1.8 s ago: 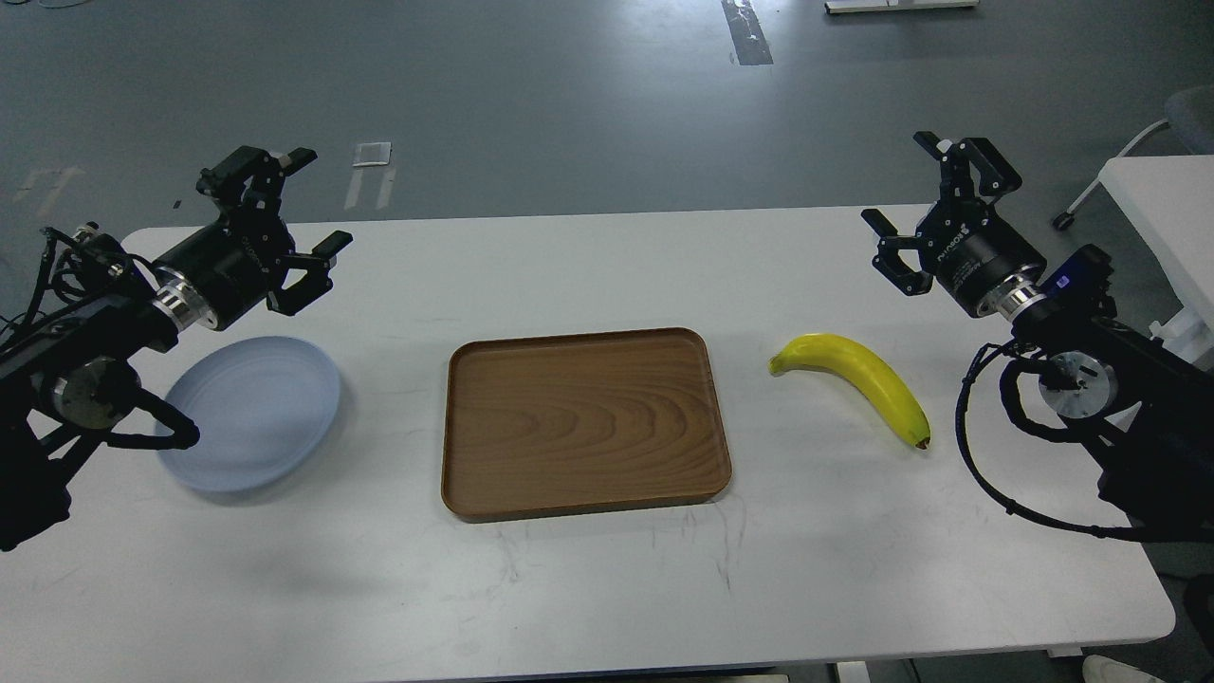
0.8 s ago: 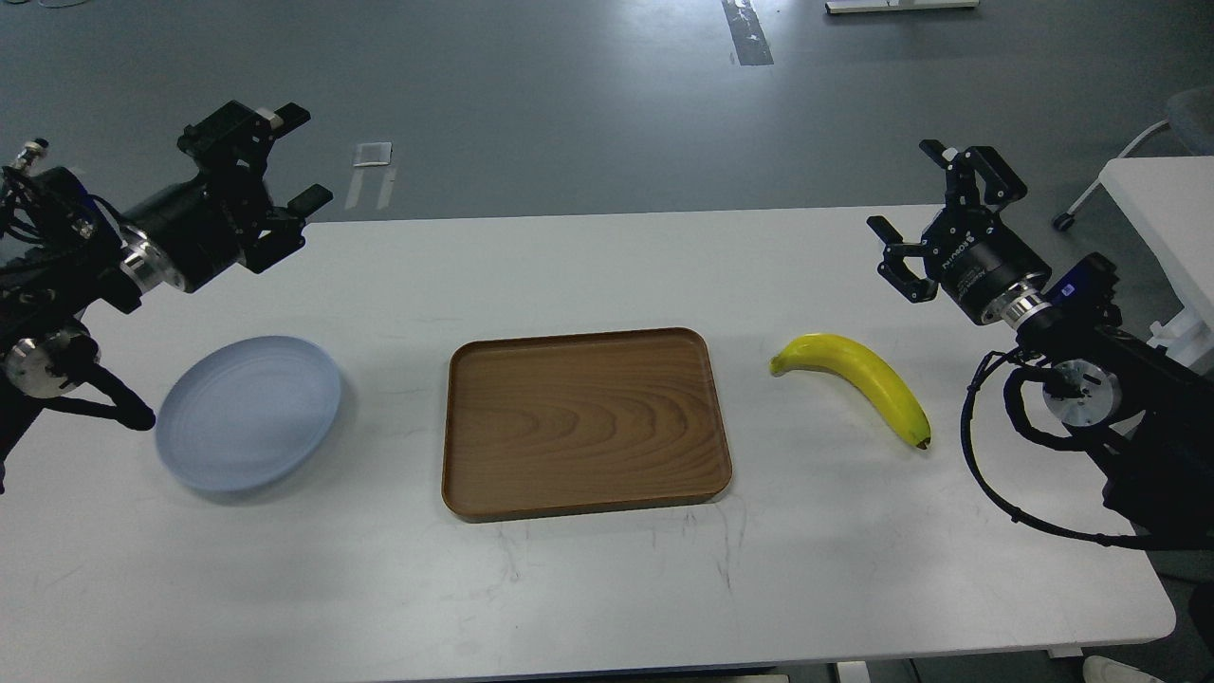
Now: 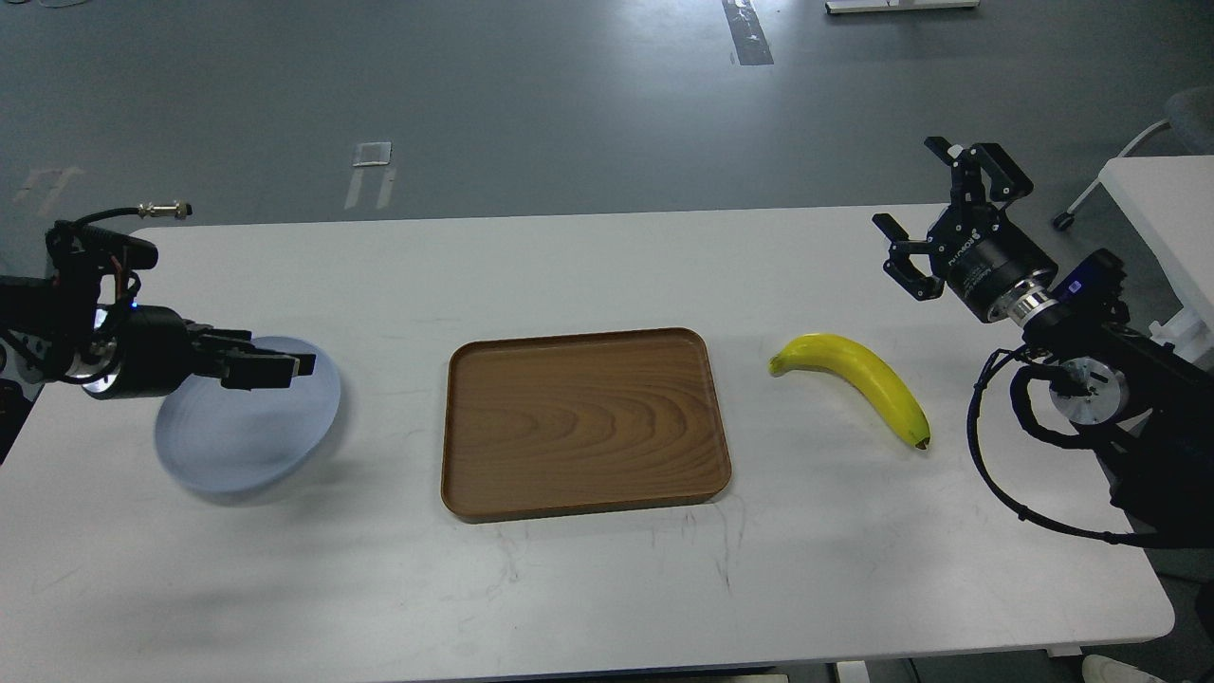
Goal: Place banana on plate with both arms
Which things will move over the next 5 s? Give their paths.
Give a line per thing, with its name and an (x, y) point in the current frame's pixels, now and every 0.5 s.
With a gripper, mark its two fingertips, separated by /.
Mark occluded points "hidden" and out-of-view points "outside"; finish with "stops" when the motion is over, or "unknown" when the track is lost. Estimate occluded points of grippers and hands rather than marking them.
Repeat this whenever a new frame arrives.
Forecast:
light blue plate: (249, 414) (249, 414) (249, 414) (248, 414) (257, 412) (276, 338) (418, 323) (547, 358) (595, 406) stops
robot's left gripper: (310, 366)/(250, 345) (233, 387)/(168, 385) (205, 411)/(146, 414) (184, 424)/(173, 425) (178, 417)/(178, 417) (190, 356)/(190, 356) (320, 239)/(320, 239) (507, 299)/(507, 299) (553, 347)/(553, 347) (553, 366)/(553, 366) (560, 367)/(534, 358)
robot's right gripper: (938, 138)/(885, 208) (937, 139)/(885, 210) (938, 138)/(886, 208) (938, 138)/(885, 208) (938, 138)/(886, 208) (948, 135)/(895, 206) (954, 133)/(901, 204) (964, 71)/(906, 148) (945, 28)/(889, 110) stops

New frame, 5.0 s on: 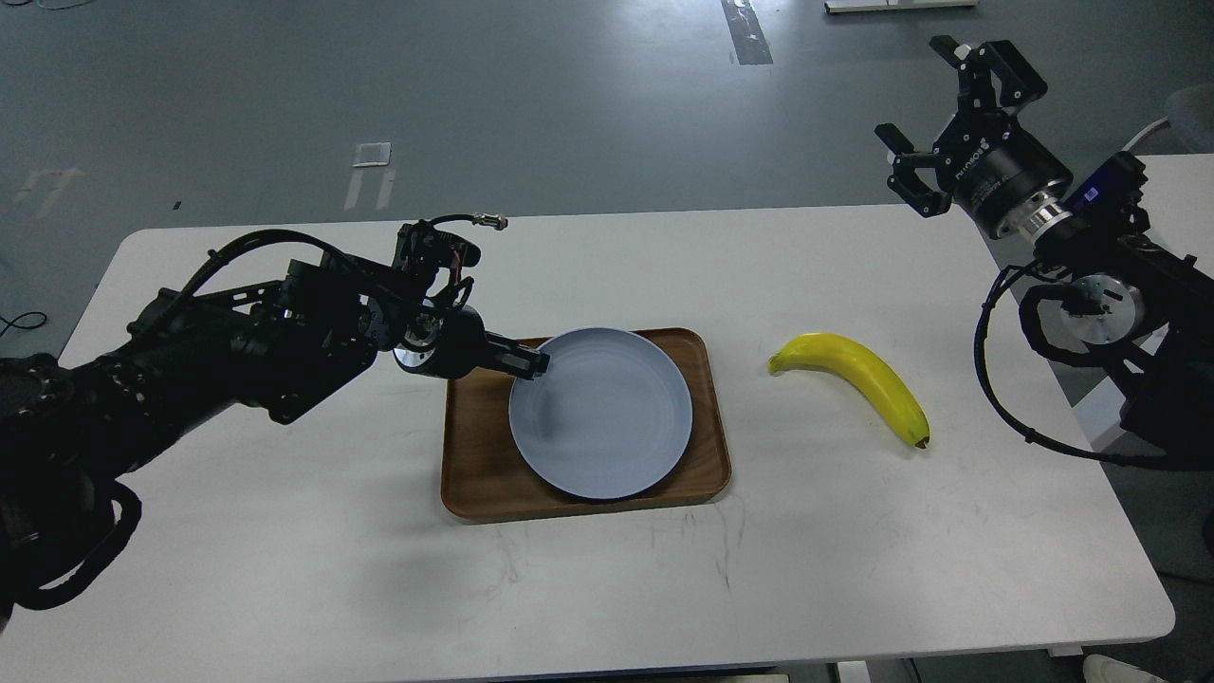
yellow banana: (863, 378) (863, 378) (863, 378) (863, 378) (863, 378) (859, 378) (855, 378) (858, 341) (770, 325) (618, 358) (598, 390)
robot's left gripper: (560, 367)/(533, 358) (570, 300)/(515, 298) (431, 2)/(438, 84) outside/(393, 14) outside/(395, 15) outside/(396, 16) outside/(395, 17) outside/(395, 17) outside/(395, 17) outside/(390, 15) outside/(381, 13)
robot's right gripper: (944, 36)/(888, 118) (948, 44)/(897, 126) (851, 90)/(870, 150) (818, 317)/(875, 314) (833, 353)/(892, 338) (836, 375)/(893, 362) (849, 387)/(879, 380) (864, 363)/(875, 361) (783, 305)/(794, 302) (619, 365)/(631, 360) (607, 410)/(621, 403)

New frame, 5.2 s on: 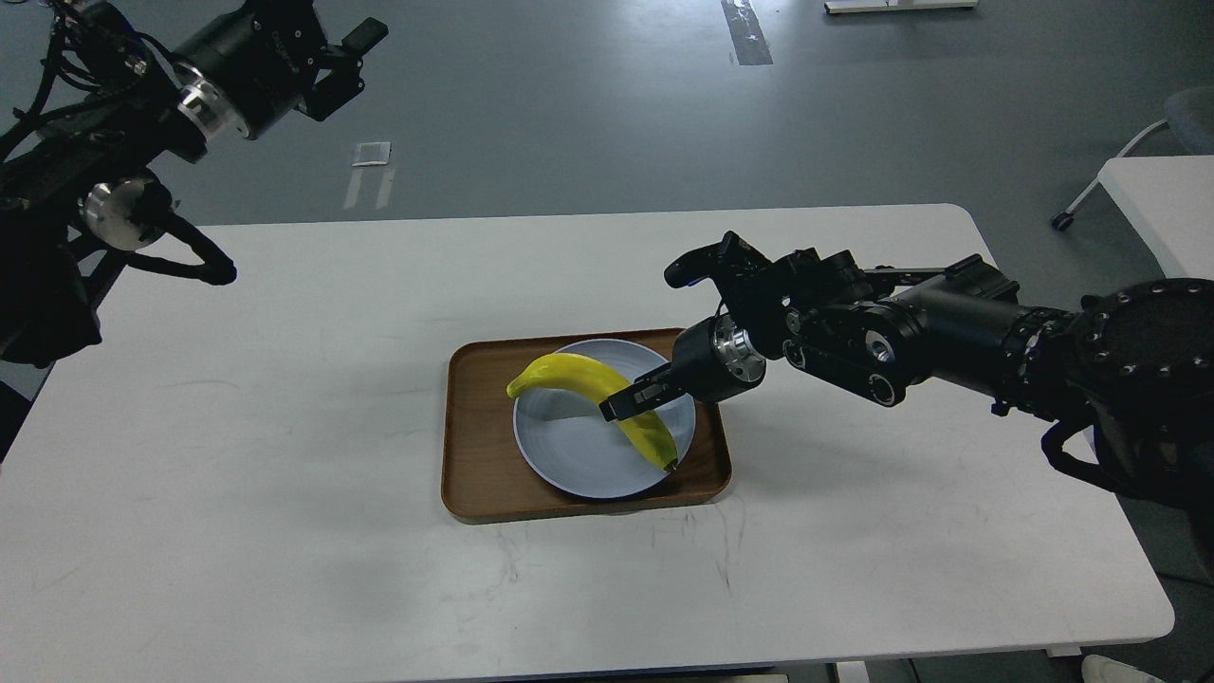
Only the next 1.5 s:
robot's left gripper: outside/(374, 11) outside/(369, 9) outside/(360, 18) (346, 51)/(386, 129)
robot's right gripper: (608, 409)/(627, 401) (593, 410)/(639, 389) (636, 229)/(687, 243) (870, 108)/(837, 181)

